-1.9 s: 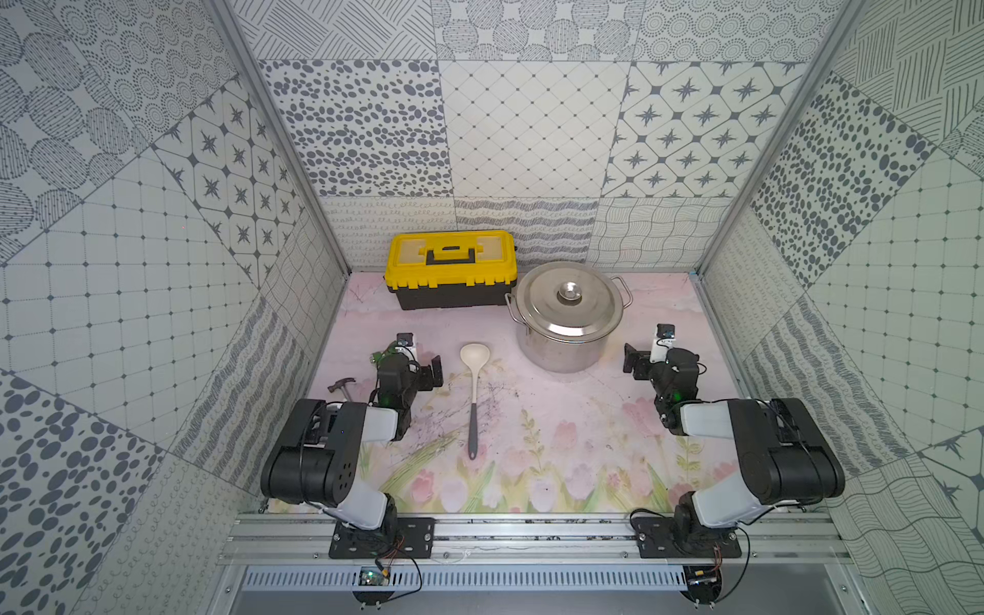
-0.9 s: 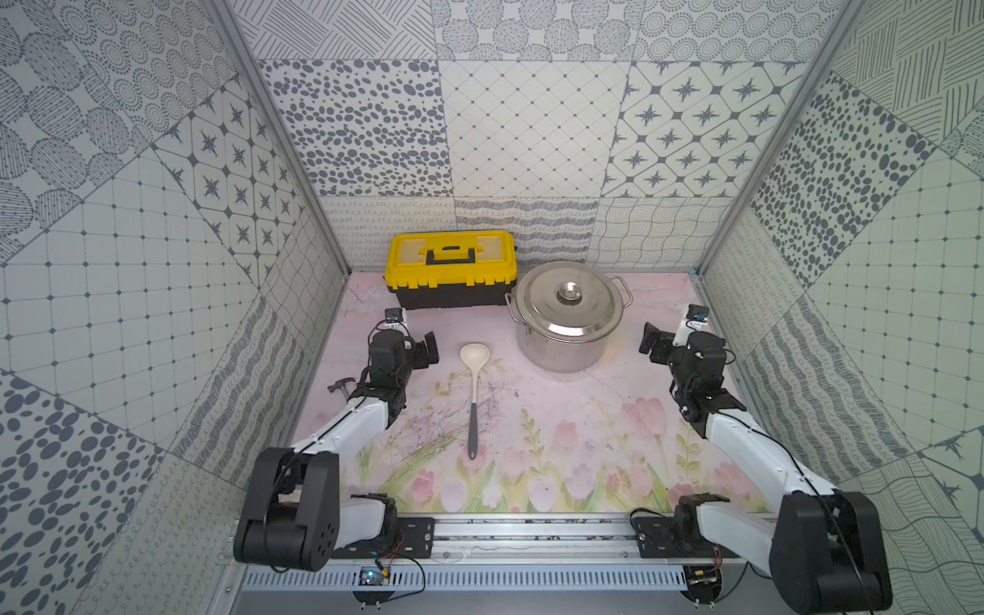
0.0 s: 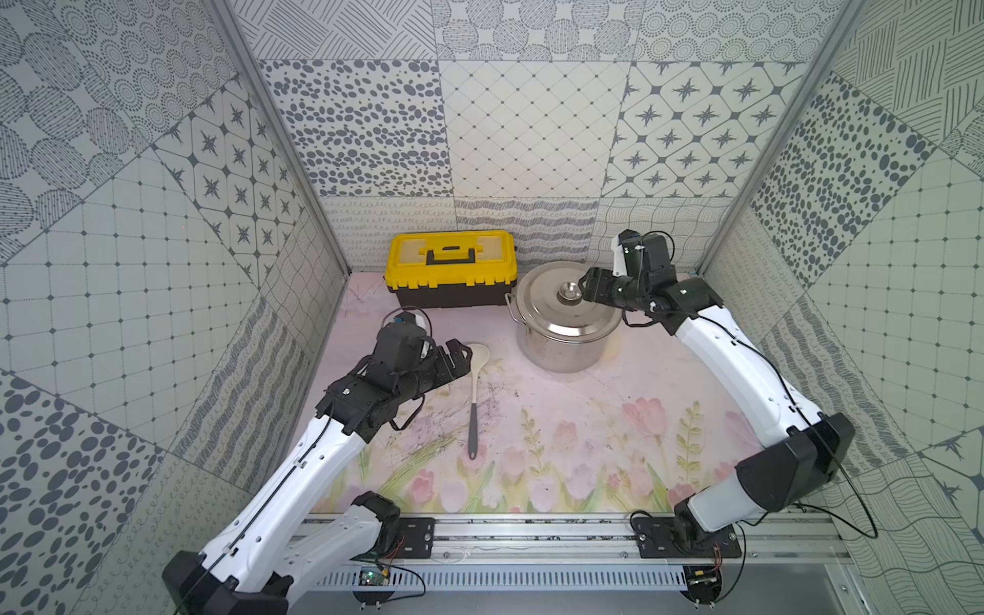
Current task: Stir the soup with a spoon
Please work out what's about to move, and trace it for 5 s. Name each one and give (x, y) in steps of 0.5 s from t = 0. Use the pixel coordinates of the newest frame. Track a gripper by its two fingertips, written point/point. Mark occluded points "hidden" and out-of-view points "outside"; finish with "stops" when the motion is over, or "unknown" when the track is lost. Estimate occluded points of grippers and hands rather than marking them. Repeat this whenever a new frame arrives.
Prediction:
steel pot lid: (569, 298) (569, 298) (569, 298) (569, 298) (569, 298) (583, 289) (629, 380) (647, 426) (641, 414) stops
robot's left gripper: (434, 369)/(470, 352) (453, 377)/(491, 360) (449, 372)/(487, 354) (449, 370)/(488, 352) (451, 367)/(489, 350) (448, 359)/(486, 341) (444, 356)/(481, 337) (453, 409)/(489, 391) (454, 410)/(489, 391) (454, 401)/(489, 381) (456, 399)/(490, 380)
robot's right gripper: (580, 283)/(607, 290) (562, 296)/(594, 297) (557, 294)/(586, 293) (557, 291)/(580, 290) (556, 290)/(580, 289) (574, 280)/(601, 277) (659, 380)/(686, 390) (639, 406)/(664, 419) (634, 398)/(658, 409) (632, 403)/(655, 415) (626, 396)/(661, 416)

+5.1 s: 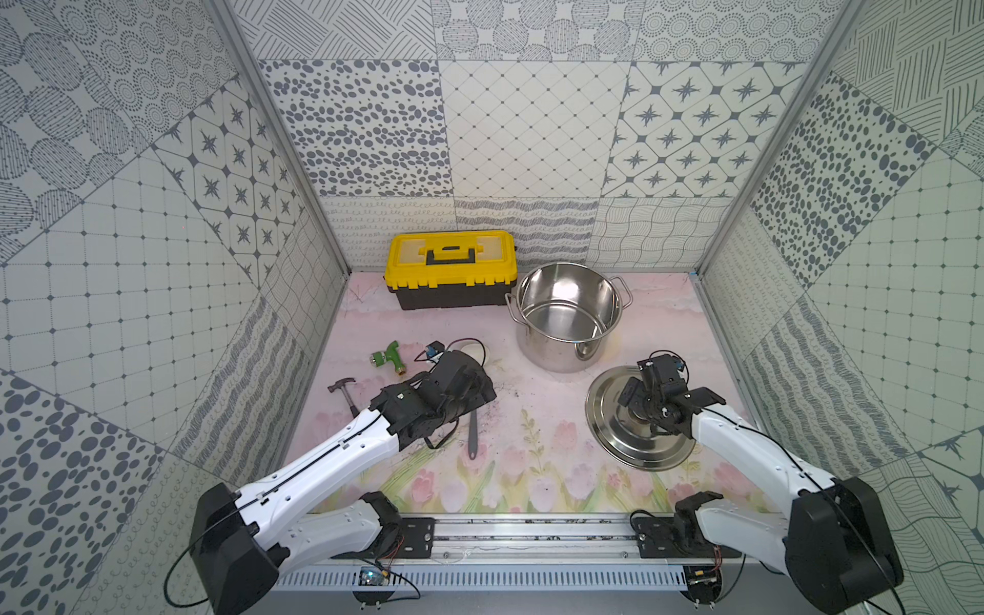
cream spoon with grey handle: (474, 397) (474, 397) (474, 397) (474, 397) (472, 392) (465, 371) (460, 343) stops
robot's left gripper: (457, 399)/(490, 382) (468, 401)/(491, 397) (465, 402)/(480, 401) (473, 403)/(483, 404) (475, 402)/(478, 402) (463, 373)/(467, 372) (467, 344)/(469, 341) stops
robot's right gripper: (628, 394)/(663, 415) (633, 387)/(663, 402) (625, 380)/(648, 389) (622, 378)/(646, 388) (612, 365)/(636, 372) (549, 368)/(576, 366) (504, 368)/(525, 367) (494, 368)/(513, 367) (499, 359)/(510, 360) stops

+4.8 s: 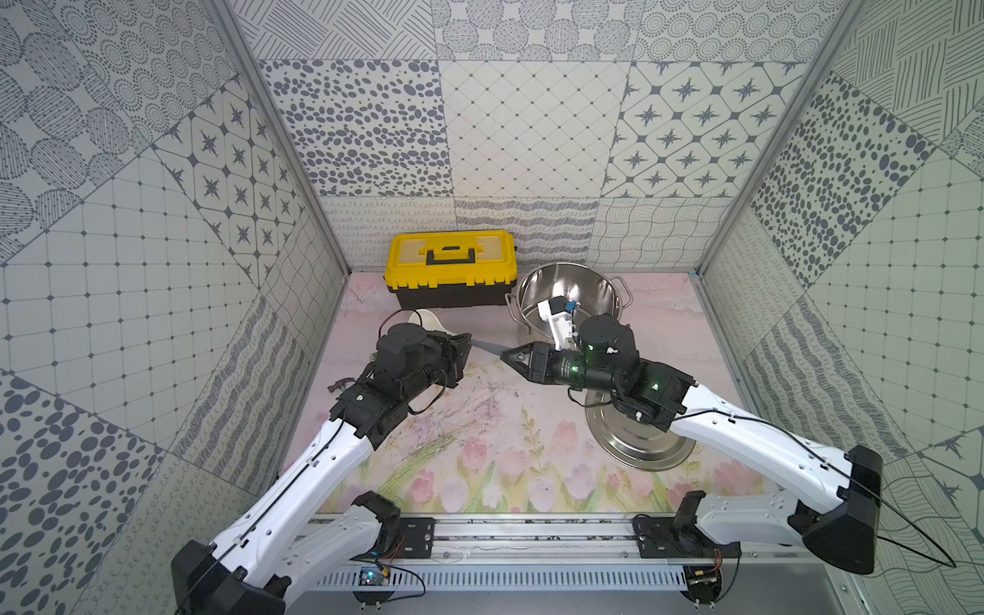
cream spoon with grey handle: (464, 338) (464, 338) (476, 323) (532, 296) (591, 292) (585, 322) (565, 322) (574, 314) (588, 317) (588, 328) (566, 325)
robot's left gripper: (470, 340)/(470, 336) (471, 341)/(470, 337) (466, 352)/(463, 329) (445, 309)/(451, 264) (458, 320)/(496, 295) (459, 336)/(503, 323) (455, 337)/(499, 328) (463, 328)/(507, 321) (481, 316)/(524, 311) stops
robot's right gripper: (501, 357)/(509, 358) (502, 357)/(507, 358) (502, 357)/(506, 357) (573, 289)/(579, 289) (613, 301)/(620, 298) (595, 323)/(601, 320) (569, 323)/(574, 319) (576, 304)/(582, 302) (599, 314)/(605, 312) (588, 333)/(594, 331) (563, 329)/(568, 327)

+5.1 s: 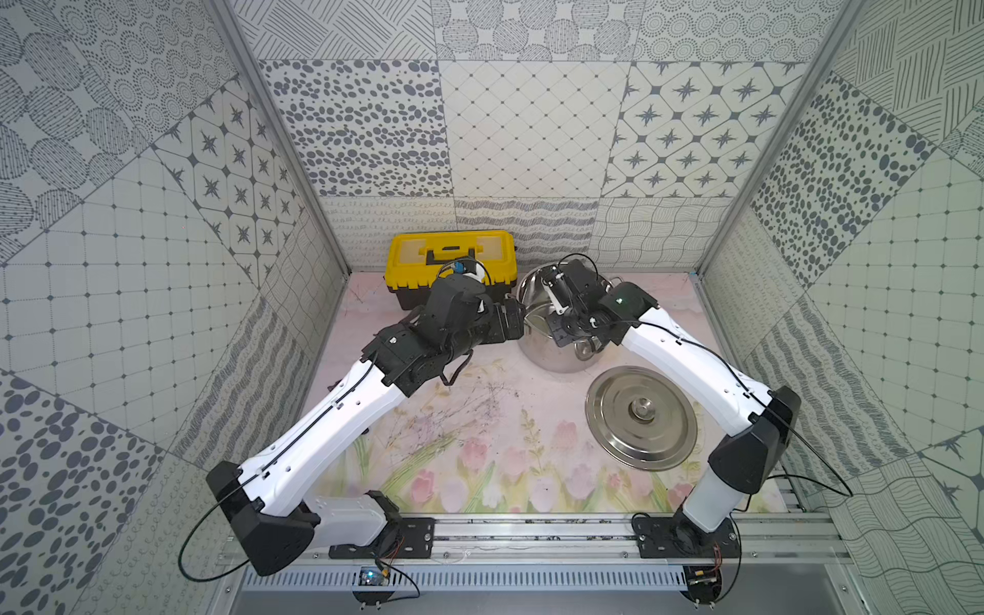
cream spoon with grey handle: (561, 324) (569, 309) (583, 314) (591, 324) (582, 313) (573, 301) (582, 308) (597, 324) (583, 322) (570, 320) (570, 310)
robot's left gripper: (482, 314)/(524, 309) (479, 316)/(522, 311) (486, 317)/(528, 313) (508, 322)/(549, 321) stops
robot's right gripper: (559, 325)/(565, 322) (572, 302)/(578, 300) (594, 310)/(600, 308) (599, 325)/(605, 323) (570, 315)/(576, 313) (572, 295)/(578, 292) (596, 301)/(601, 299) (608, 319)/(614, 317) (596, 338)/(602, 335) (570, 324)/(576, 322) (574, 304)/(580, 302)

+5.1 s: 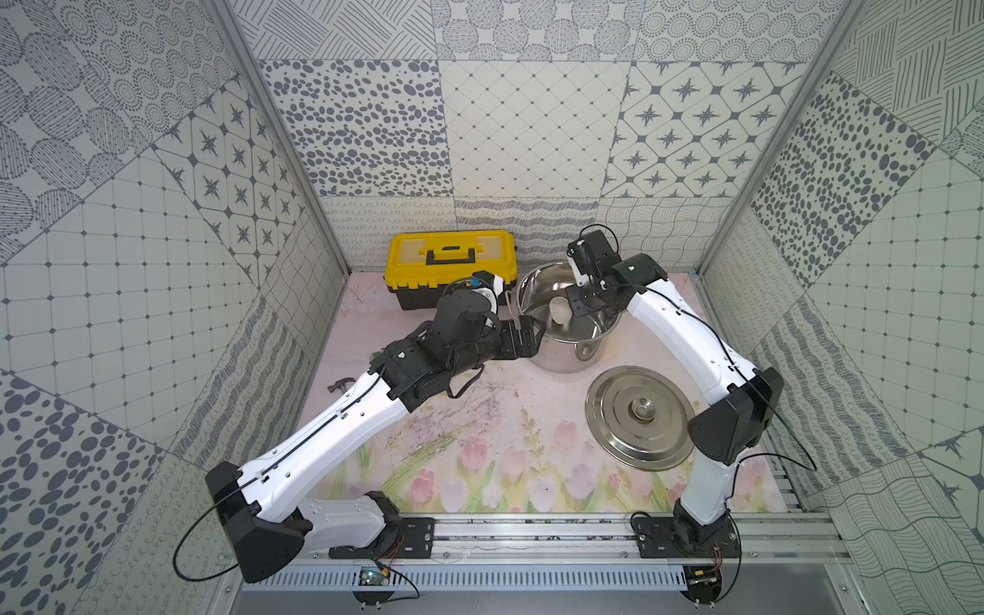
cream spoon with grey handle: (570, 307) (592, 320) (591, 330) (578, 320) (566, 301) (583, 301) (594, 321) (585, 325) (575, 316) (574, 302) (574, 307)
robot's right gripper: (580, 302)/(585, 300) (601, 315)/(607, 313) (598, 330)/(604, 328) (576, 321)/(582, 319) (569, 299)/(575, 298) (593, 295)/(599, 294) (608, 317)/(614, 315) (592, 331)/(598, 329) (571, 310)/(577, 309) (588, 294)/(594, 293) (604, 307)/(610, 305)

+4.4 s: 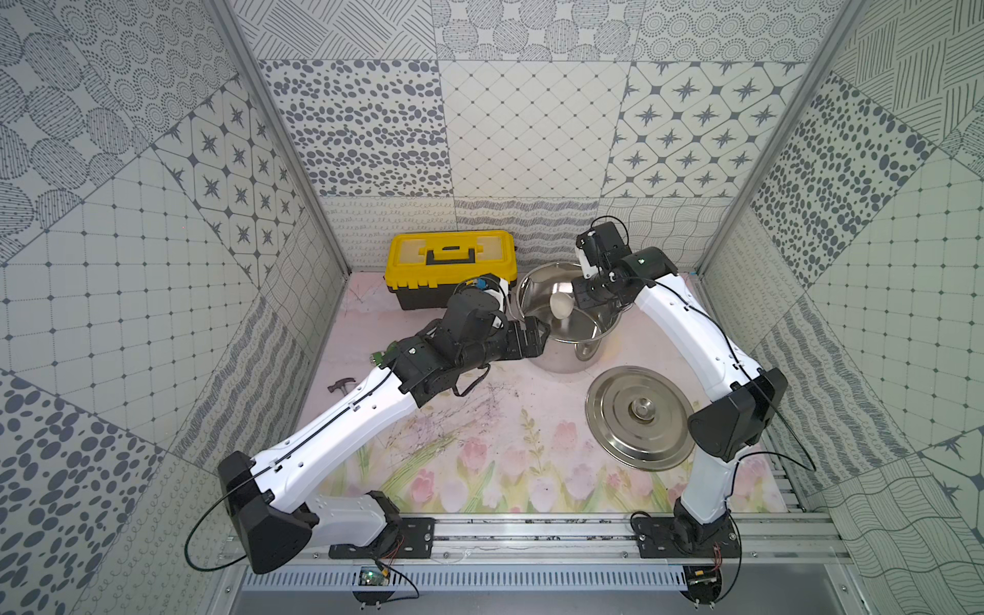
cream spoon with grey handle: (573, 301) (574, 306) (575, 312) (575, 317) (565, 301) (585, 311) (599, 320) (590, 323) (566, 306) (584, 302) (590, 323)
robot's right gripper: (584, 295)/(590, 294) (602, 305)/(608, 303) (597, 323)/(603, 321) (574, 310)/(580, 309) (574, 290)/(580, 288) (604, 297)/(610, 295) (612, 317)/(618, 315) (587, 320)/(593, 317) (576, 300)/(582, 298) (595, 297)/(601, 295) (601, 318)/(607, 316)

